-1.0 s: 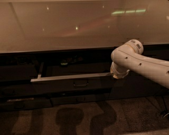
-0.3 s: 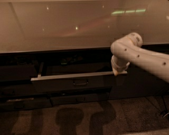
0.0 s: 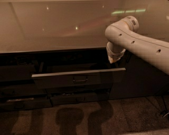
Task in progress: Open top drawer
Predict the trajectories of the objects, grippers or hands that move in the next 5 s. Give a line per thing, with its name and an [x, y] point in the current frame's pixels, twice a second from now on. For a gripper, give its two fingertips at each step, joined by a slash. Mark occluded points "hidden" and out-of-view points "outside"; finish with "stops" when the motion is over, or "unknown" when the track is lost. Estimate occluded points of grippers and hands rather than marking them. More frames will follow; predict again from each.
grey drawer with metal handle: [79, 71] [79, 71] [79, 71] [79, 71] [79, 71] [79, 71] [79, 72] [79, 74] [79, 76] [80, 83] [81, 89]
green chip bag: [72, 57] [72, 57] [72, 57] [72, 57] [72, 57] [72, 57] [72, 58] [71, 59] [71, 62] [71, 69] [71, 76]
robot gripper: [110, 62]/[111, 63] [110, 62]/[112, 64] [112, 64]/[114, 65] [110, 64]/[112, 66] [109, 64]/[111, 66] [109, 66]/[110, 67] [109, 67]/[110, 69] [109, 70]/[110, 71] [109, 73]/[110, 75] [106, 72]/[116, 85] [107, 71]/[122, 95]

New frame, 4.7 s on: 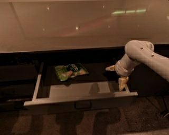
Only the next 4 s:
grey drawer with metal handle: [81, 86] [82, 91] [82, 93] [82, 94] [82, 94] [82, 95] [83, 100] [83, 105] [83, 105]
green chip bag: [71, 72] [71, 78] [71, 80] [71, 81] [71, 81] [71, 81] [71, 90] [72, 99] [72, 99]
robot gripper: [105, 69]/[120, 91] [107, 72]/[123, 98] [109, 74]/[125, 101] [111, 76]/[125, 103] [111, 77]/[126, 105] [111, 80]/[126, 107] [111, 88]/[127, 117] [111, 91]/[129, 123] [112, 87]/[129, 119]

